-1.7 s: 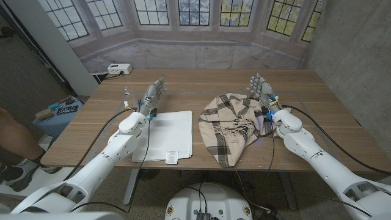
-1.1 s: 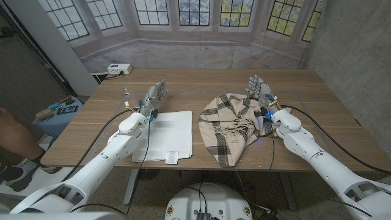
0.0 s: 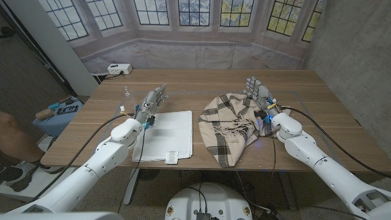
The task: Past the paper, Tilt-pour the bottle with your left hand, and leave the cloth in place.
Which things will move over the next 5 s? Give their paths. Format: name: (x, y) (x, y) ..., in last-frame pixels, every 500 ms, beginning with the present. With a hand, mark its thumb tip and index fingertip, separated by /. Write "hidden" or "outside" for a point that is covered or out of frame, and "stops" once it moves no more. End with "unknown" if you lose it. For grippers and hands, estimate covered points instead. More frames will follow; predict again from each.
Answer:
left hand: (163, 89)/(166, 85) (162, 93)/(165, 88) (161, 96)/(164, 92) (159, 97)/(162, 93) (156, 99)/(159, 96) (148, 105)/(151, 101) (140, 110)/(143, 106) (131, 113)/(132, 108) (120, 113)/(119, 108) (115, 110)/(110, 104) (110, 106)/(103, 99)
right hand: (244, 91)/(252, 77) (243, 90)/(251, 76) (242, 89)/(250, 75) (241, 89)/(248, 75) (239, 89)/(246, 75) (238, 90)/(244, 76) (236, 90)/(242, 77) (234, 91)/(239, 77) (231, 91)/(236, 78) (229, 91)/(234, 78) (228, 90)/(233, 77)

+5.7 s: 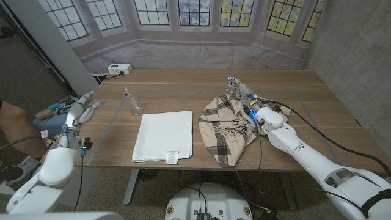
clear plastic bottle: (132, 101) (132, 101) (132, 101) (132, 101) (132, 101) (132, 101) (133, 101) (135, 101) (138, 100) (140, 99) (143, 99)
left hand: (104, 100)/(93, 92) (110, 99)/(95, 89) (119, 101)/(100, 87) (126, 101)/(109, 87) (131, 102)/(114, 87) (133, 103)/(118, 88) (136, 103)/(122, 89) (139, 103)/(127, 90) (143, 103)/(132, 92) (146, 102)/(137, 93) (150, 102)/(141, 93)

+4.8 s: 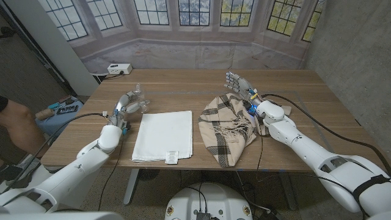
clear plastic bottle: (142, 99) (144, 98) (145, 98) (146, 96) (149, 95) (151, 93) (153, 90) (153, 90) stops
left hand: (148, 102)/(140, 94) (152, 102)/(143, 93) (153, 101)/(145, 92) (153, 99)/(146, 91) (155, 98)/(148, 89) (157, 97)/(151, 87) (159, 95)/(153, 84) (160, 95)/(154, 83) (160, 94)/(155, 82) (160, 94)/(158, 82) (161, 95)/(161, 83)

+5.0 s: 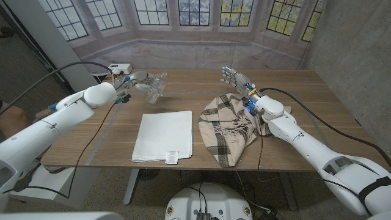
left hand: (161, 95)/(161, 83) (162, 95)/(163, 84) (161, 94)/(162, 83) (159, 92)/(161, 82) (156, 91)/(160, 80) (155, 91)/(159, 80) (154, 93)/(158, 81) (153, 95)/(158, 83) stops

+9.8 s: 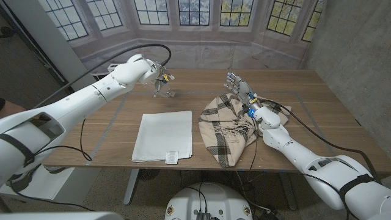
left hand: (155, 96)/(164, 84) (154, 96)/(164, 83) (155, 95)/(165, 82) (157, 94)/(166, 82) (157, 93)/(166, 81) (158, 92)/(167, 80) (159, 92)/(167, 79) (158, 91)/(166, 79) (158, 90)/(164, 77) stops

